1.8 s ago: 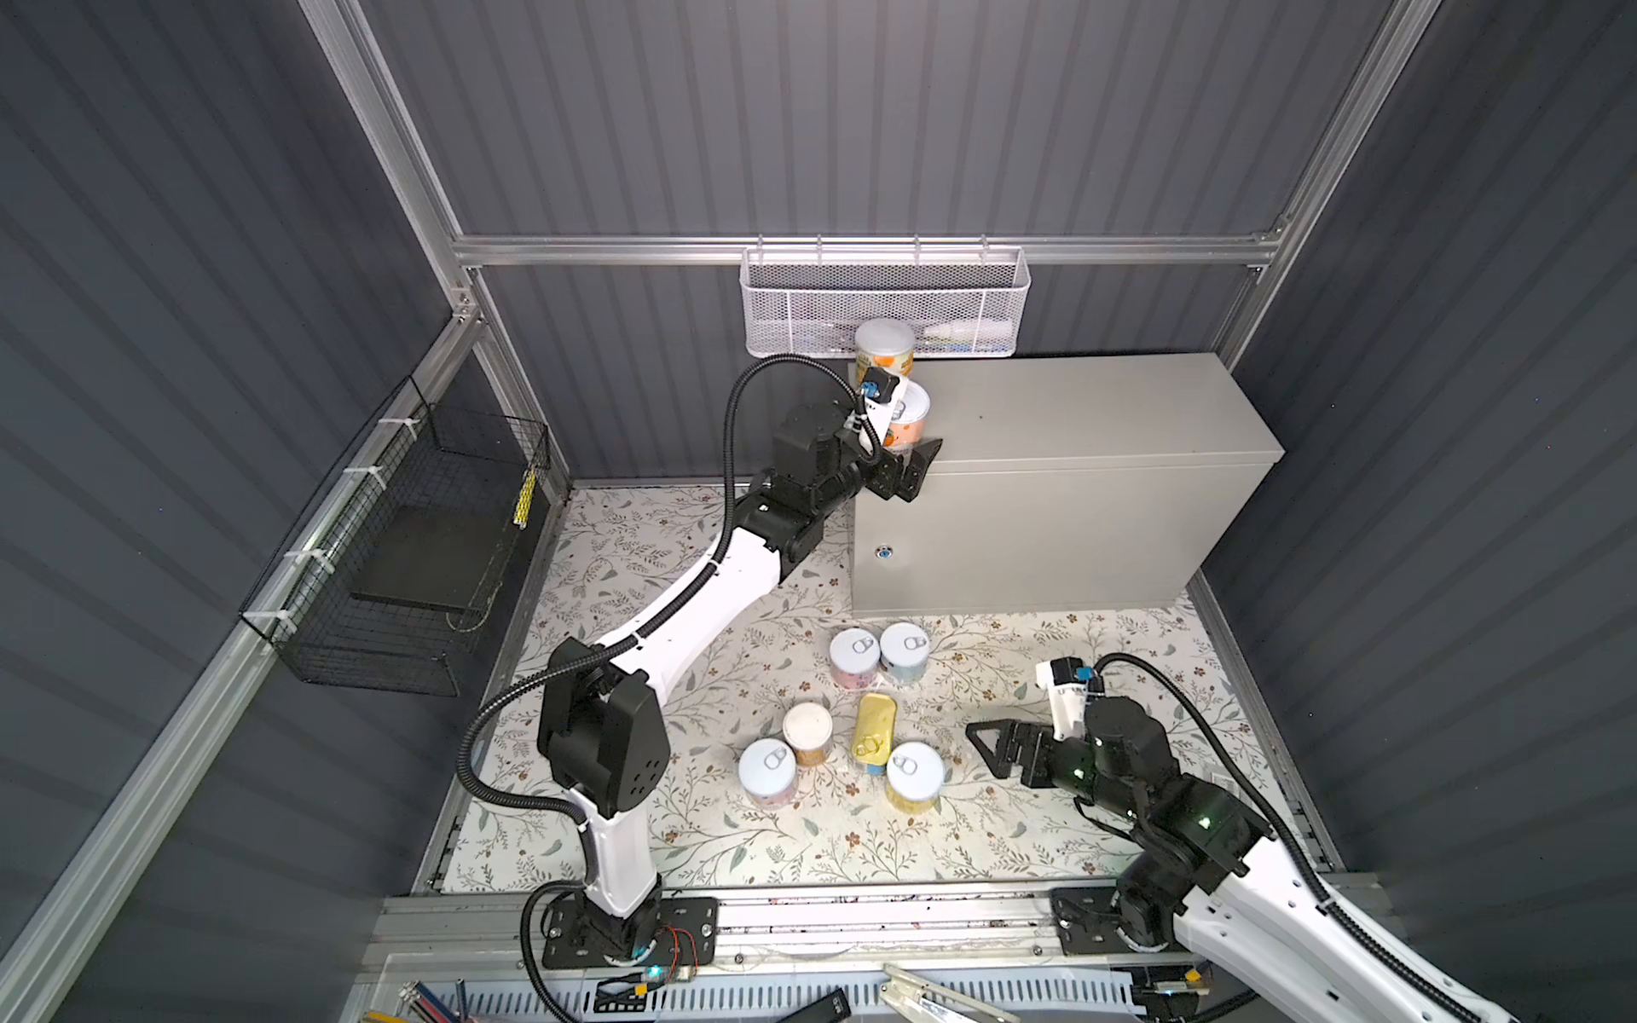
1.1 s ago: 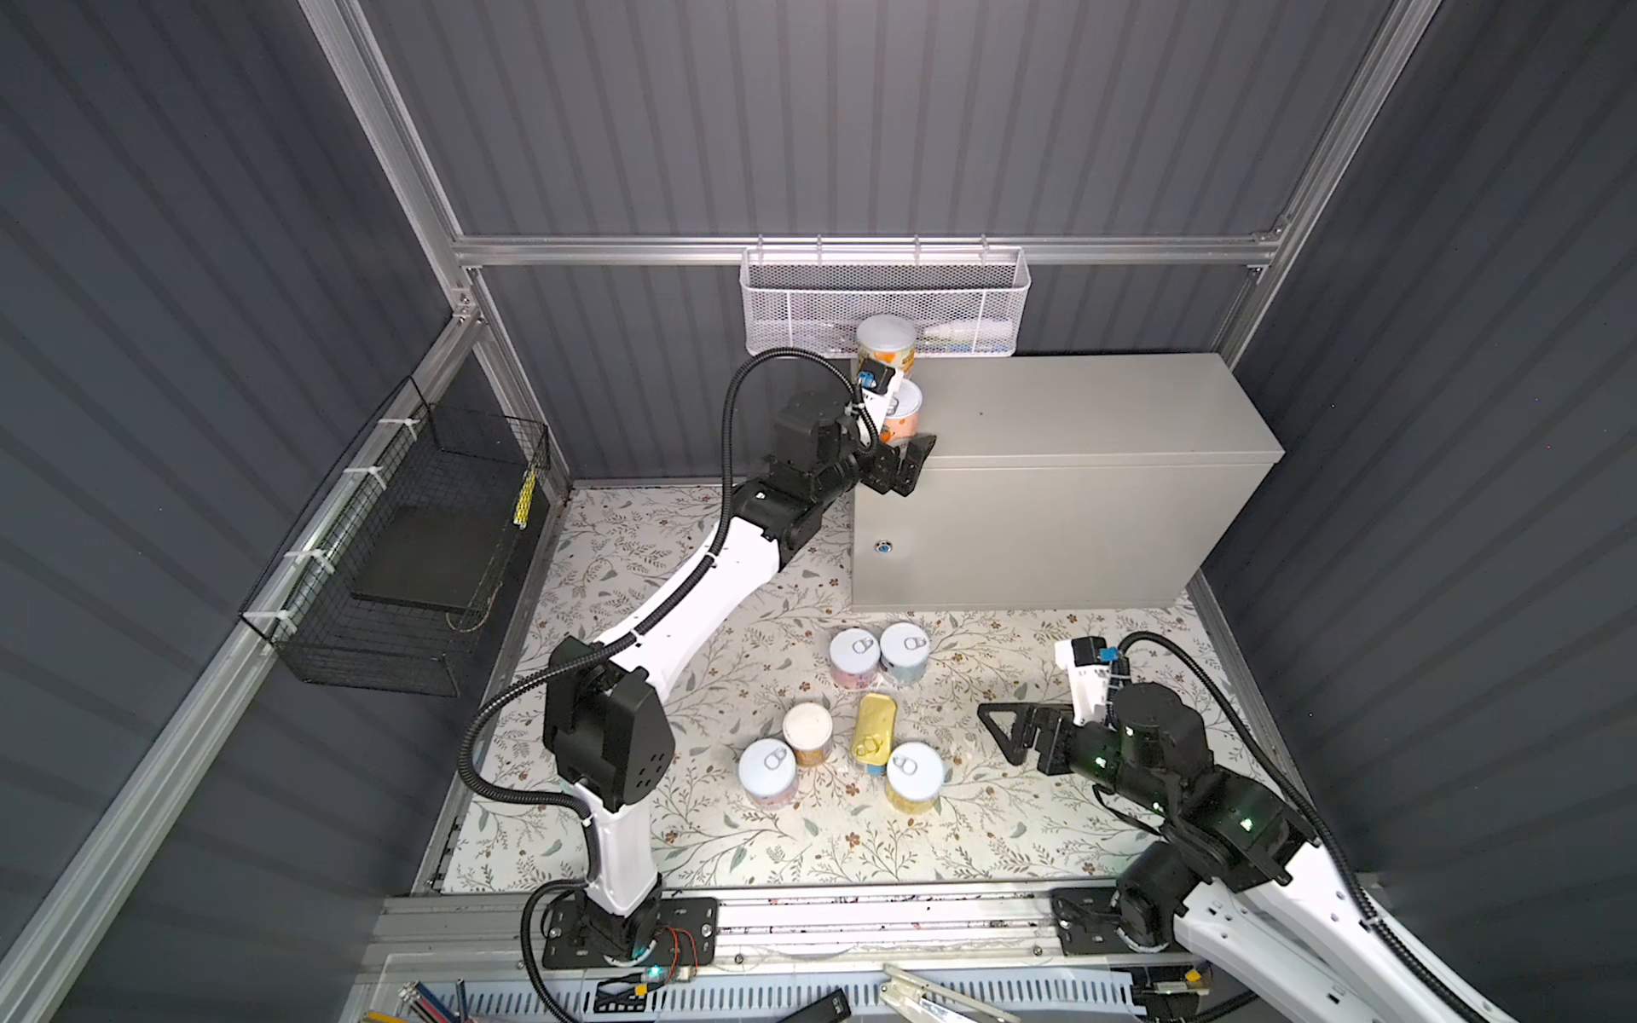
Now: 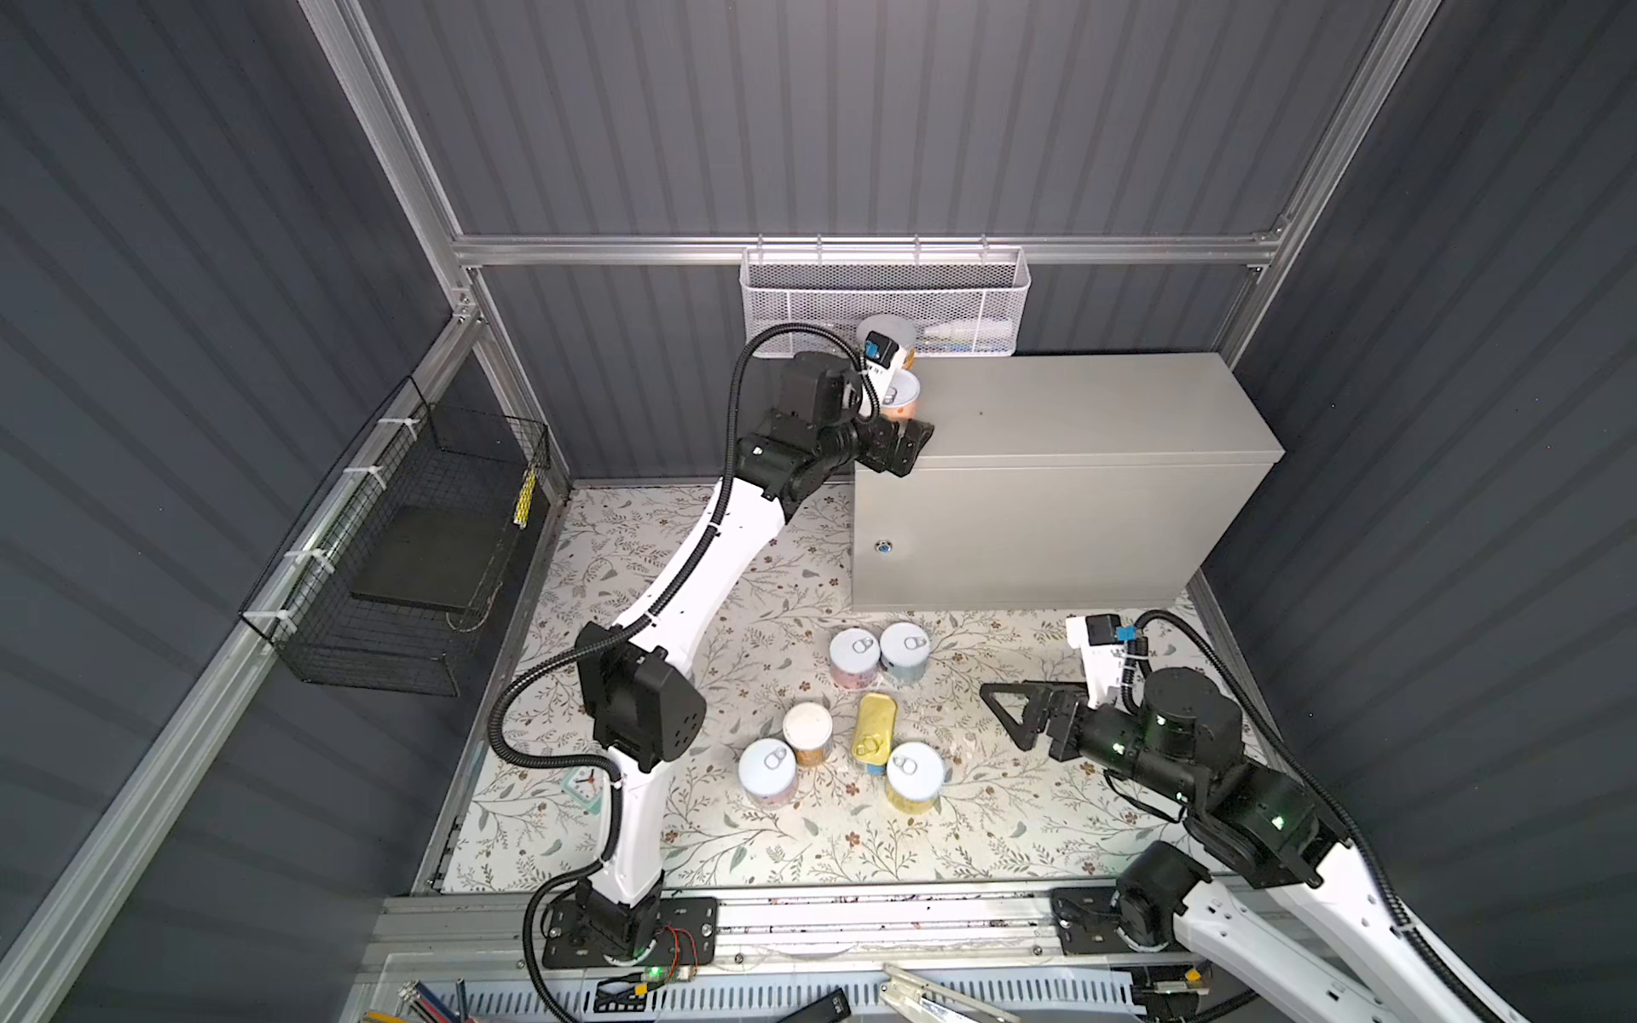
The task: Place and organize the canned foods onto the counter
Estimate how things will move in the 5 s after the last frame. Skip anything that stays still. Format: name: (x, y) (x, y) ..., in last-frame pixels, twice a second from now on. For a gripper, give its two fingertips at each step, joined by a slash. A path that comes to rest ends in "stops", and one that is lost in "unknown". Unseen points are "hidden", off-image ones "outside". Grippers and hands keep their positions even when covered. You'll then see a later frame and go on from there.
robot's left gripper: (869, 401)/(927, 429) (865, 404)/(922, 433) (865, 382)/(923, 411) (867, 365)/(926, 394) (868, 372)/(926, 397) (860, 380)/(918, 397) (838, 382)/(893, 392) (846, 382)/(897, 386) (850, 385)/(899, 387) stops
robot's right gripper: (982, 690)/(1021, 685) (978, 691)/(1018, 687) (980, 692)/(1020, 689) (980, 692)/(1021, 689) (980, 695)/(1022, 693) (966, 625)/(1023, 613) (929, 553)/(989, 518) (887, 517)/(942, 478) (860, 488)/(915, 449) (855, 449)/(906, 416) (864, 433)/(915, 403)

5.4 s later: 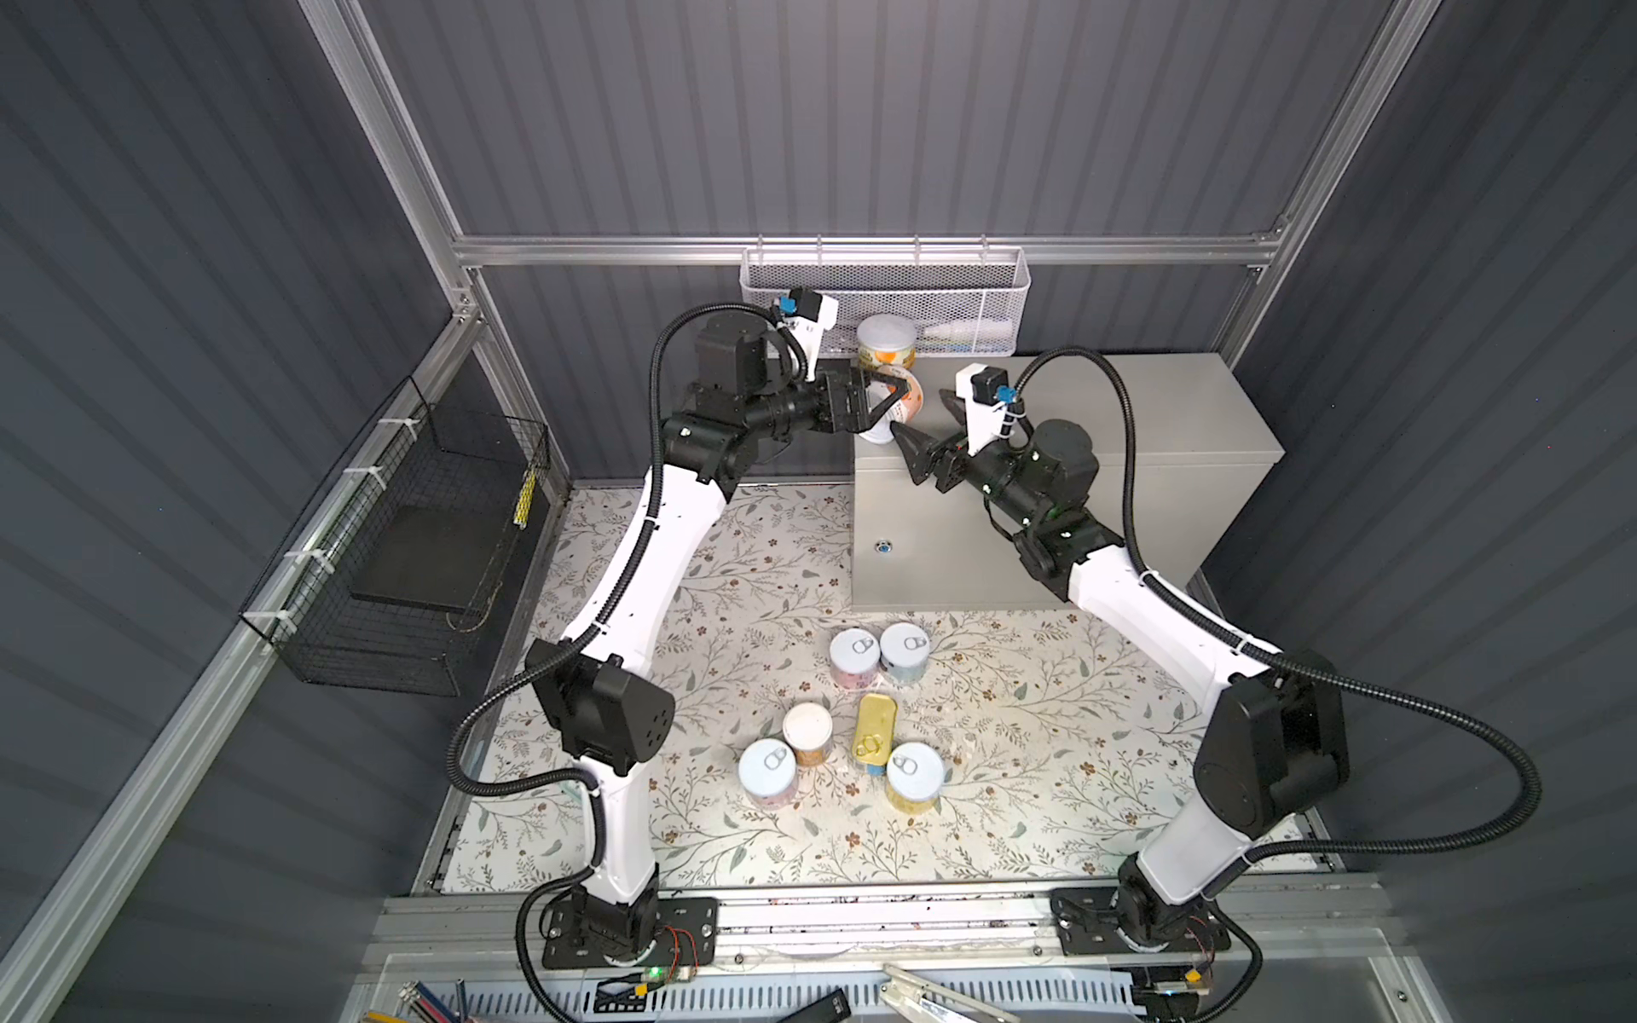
robot's left gripper: (855, 382)/(902, 384) (857, 385)/(903, 388) (863, 390)/(907, 392) (861, 390)/(906, 392) (835, 389)/(887, 392) (756, 411)/(822, 412) (709, 423)/(783, 422) (712, 450)/(784, 449) (704, 451)/(776, 450) (705, 456)/(778, 457) (713, 460)/(784, 461)
robot's right gripper: (891, 427)/(938, 394) (875, 429)/(915, 390) (877, 423)/(906, 396) (889, 428)/(920, 403) (887, 430)/(922, 403) (840, 436)/(873, 400) (857, 425)/(891, 389) (887, 425)/(912, 386) (896, 426)/(914, 385) (892, 426)/(920, 363) (902, 433)/(935, 365)

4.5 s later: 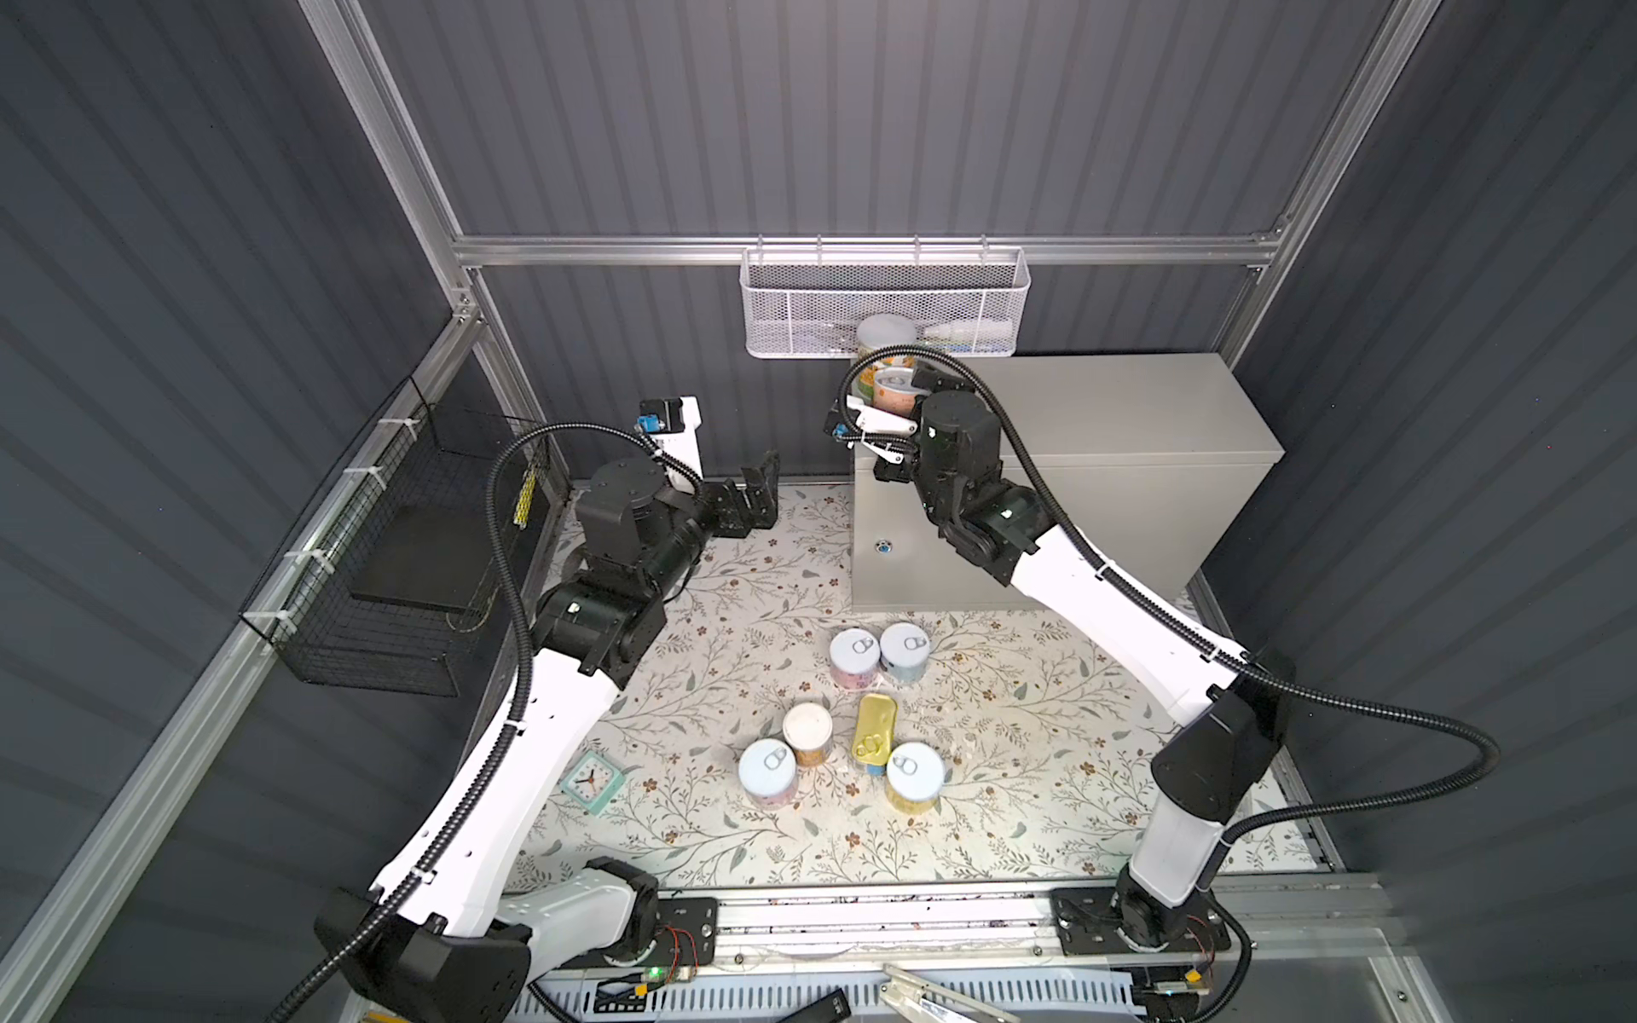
orange and white labeled can: (900, 396) (902, 398) (903, 399) (905, 397) (903, 394) (893, 391) (885, 389) (886, 396) (883, 437) (853, 479) (845, 482)
robot's left gripper: (705, 456)/(778, 457) (713, 460)/(784, 461) (744, 451)/(810, 451) (754, 443)/(818, 442) (761, 441)/(823, 441) (751, 463)/(814, 463) (742, 471)/(807, 471) (741, 474)/(806, 474) (781, 466)/(829, 453) (822, 476)/(853, 461) (821, 481)/(851, 465)
robot's right gripper: (892, 426)/(920, 363) (902, 433)/(935, 365) (909, 429)/(949, 358) (918, 359)/(994, 313) (900, 413)/(966, 390) (870, 416)/(933, 398) (857, 411)/(922, 397) (861, 402)/(913, 390) (856, 462)/(904, 436) (828, 503)/(871, 468) (823, 504)/(866, 467)

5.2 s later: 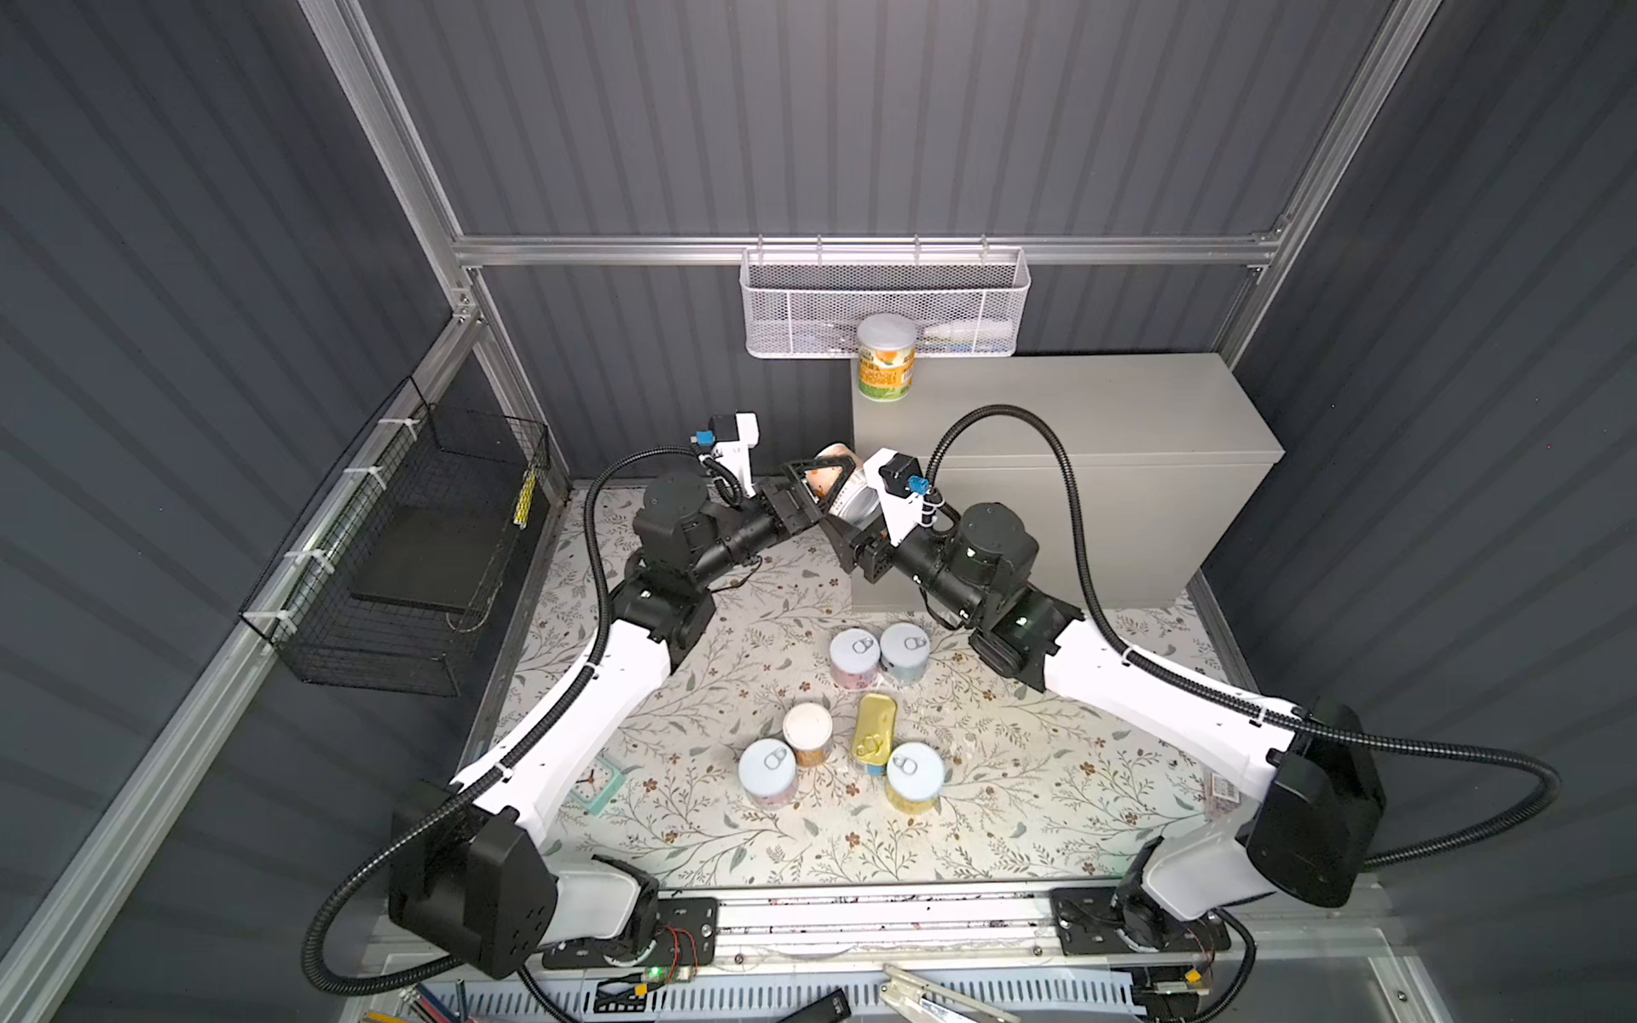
orange and white labeled can: (842, 483) (837, 495) (842, 496) (845, 453) (877, 433) (898, 430) stops
robot's left gripper: (823, 482)/(853, 463) (825, 479)/(848, 461) (832, 483)/(859, 467) (823, 425)/(857, 415) (858, 408)/(897, 407) (889, 395)/(930, 402) (883, 375)/(928, 389) (876, 380)/(934, 407) (867, 390)/(926, 417) (851, 385)/(914, 411) (805, 415)/(874, 436)
robot's right gripper: (814, 511)/(856, 472) (805, 518)/(846, 479) (805, 513)/(859, 466) (829, 520)/(891, 471) (905, 561)/(972, 519) (927, 589)/(994, 553) (936, 597)/(1003, 562) (945, 607)/(1013, 573) (951, 623)/(1016, 590) (961, 630)/(1026, 600) (978, 639)/(1044, 611)

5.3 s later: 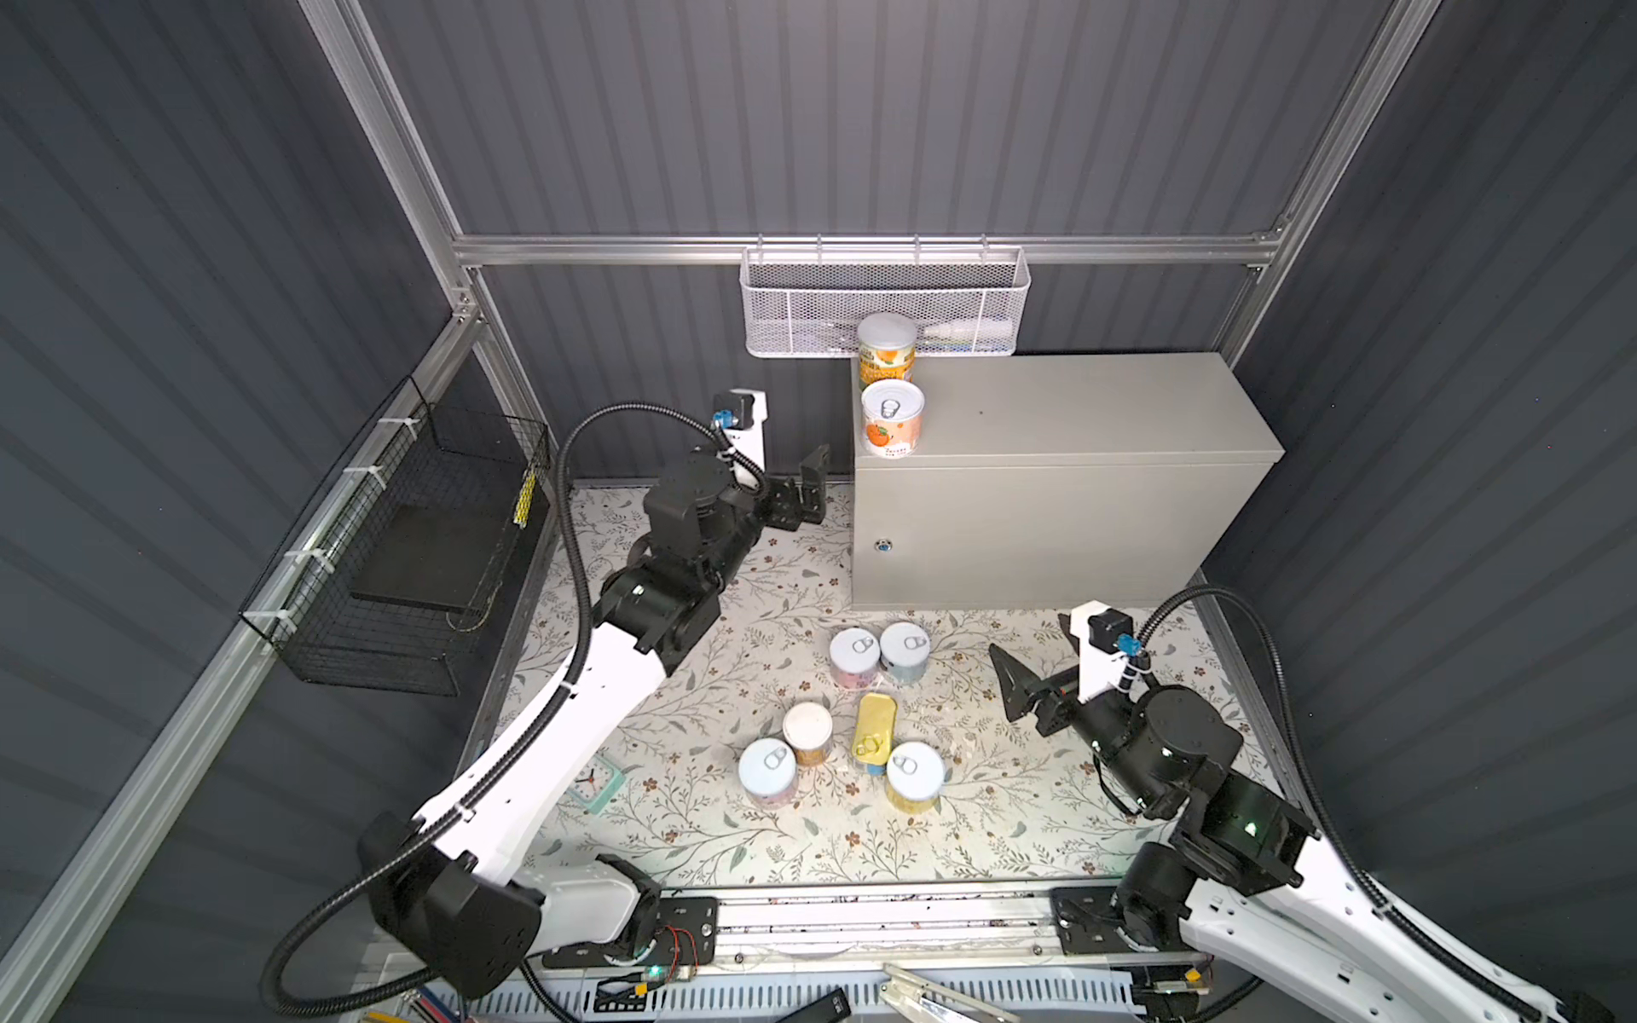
pink can with pull-tab lid: (767, 772) (767, 772) (767, 772) (767, 772) (767, 772) (767, 772) (767, 772) (767, 772) (767, 772) (767, 763) (779, 726)
robot's left gripper: (750, 439)/(826, 451) (679, 562)/(756, 569) (694, 681)/(764, 689) (720, 720)/(787, 731) (726, 753)/(792, 761) (730, 758)/(796, 764) (728, 755)/(794, 759) (734, 763)/(800, 765) (731, 764)/(797, 768) (739, 760)/(790, 764) (754, 713)/(806, 719)
robot's right gripper: (992, 647)/(1058, 619) (976, 662)/(1038, 634) (970, 674)/(1030, 649) (964, 682)/(1023, 657) (961, 678)/(1020, 647) (949, 678)/(1007, 644) (937, 680)/(992, 645) (927, 678)/(980, 642) (927, 674)/(981, 639) (929, 674)/(983, 639) (917, 686)/(967, 649)

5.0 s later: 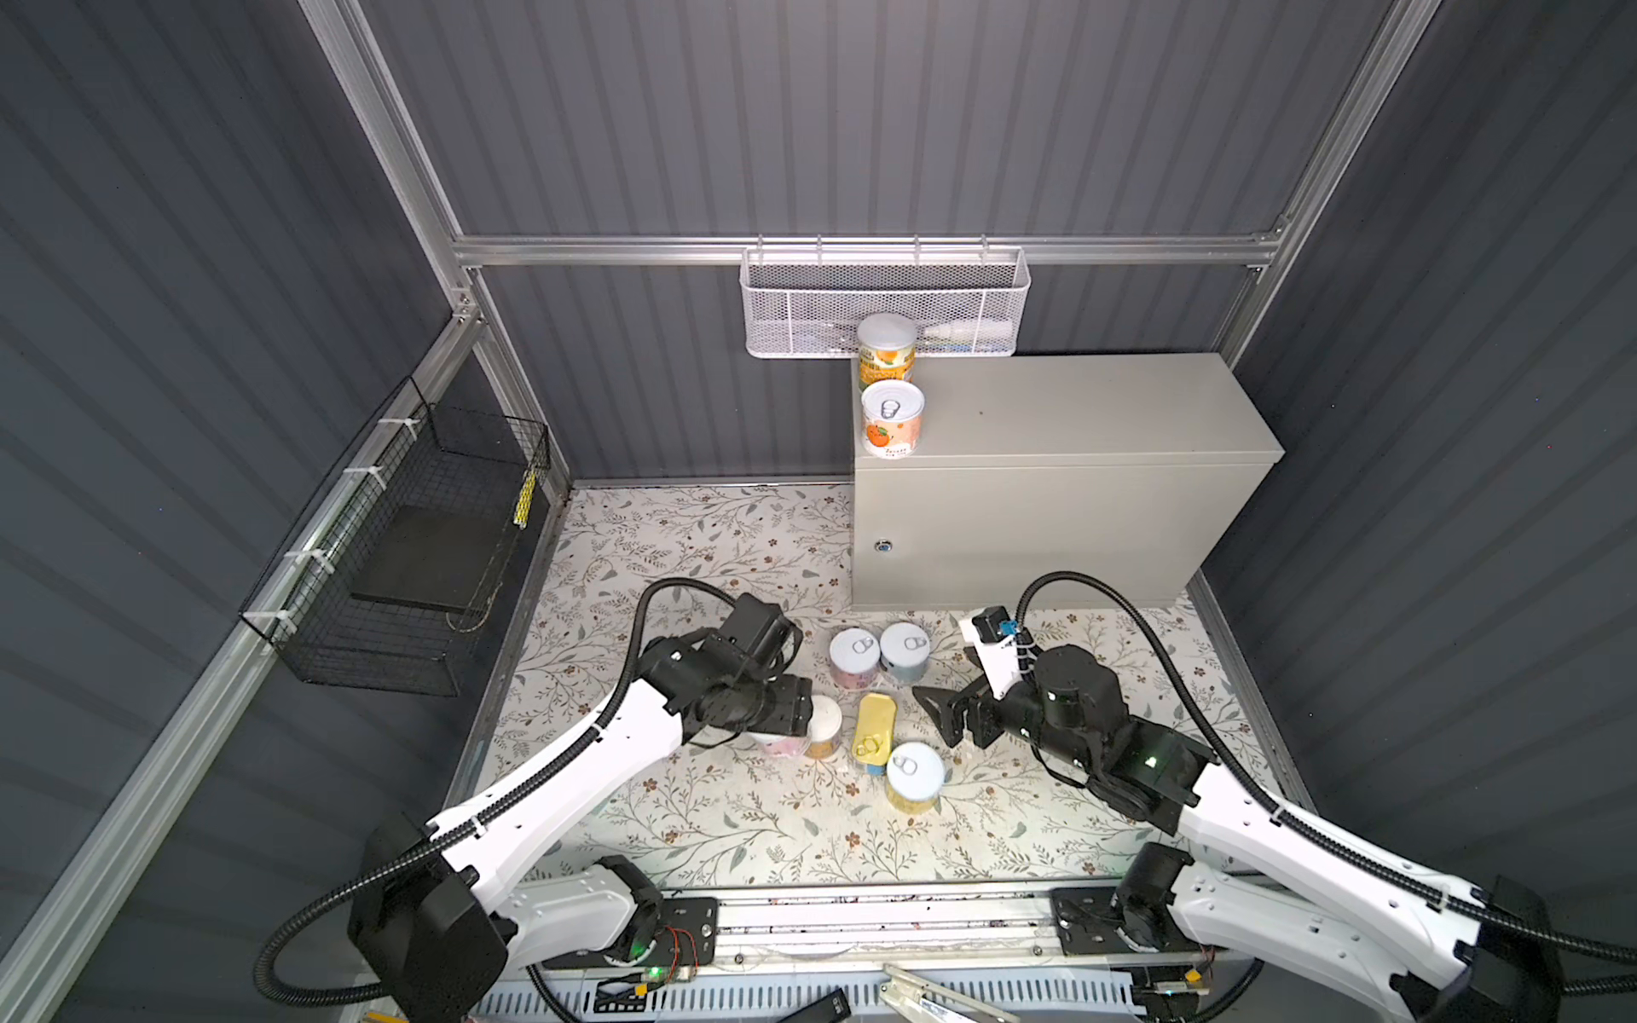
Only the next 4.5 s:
pink can with pull-tab lid: (780, 724) (816, 706) (834, 683) (835, 676) (839, 673) (841, 668) (844, 665) (849, 662) (855, 662) (864, 660)
robot's left gripper: (758, 709)/(810, 714) (799, 681)/(849, 689) (812, 659)/(862, 668) (815, 657)/(864, 665) (825, 658)/(873, 665) (830, 657)/(878, 663) (835, 649)/(882, 655) (820, 640)/(884, 649) (816, 630)/(880, 640) (778, 607)/(843, 609)
robot's right gripper: (915, 688)/(964, 650) (878, 713)/(911, 663) (844, 720)/(870, 667) (826, 700)/(854, 649) (821, 692)/(846, 645) (814, 685)/(839, 643) (817, 675)/(844, 638) (820, 666)/(848, 630) (821, 663)/(850, 626) (835, 667)/(866, 633)

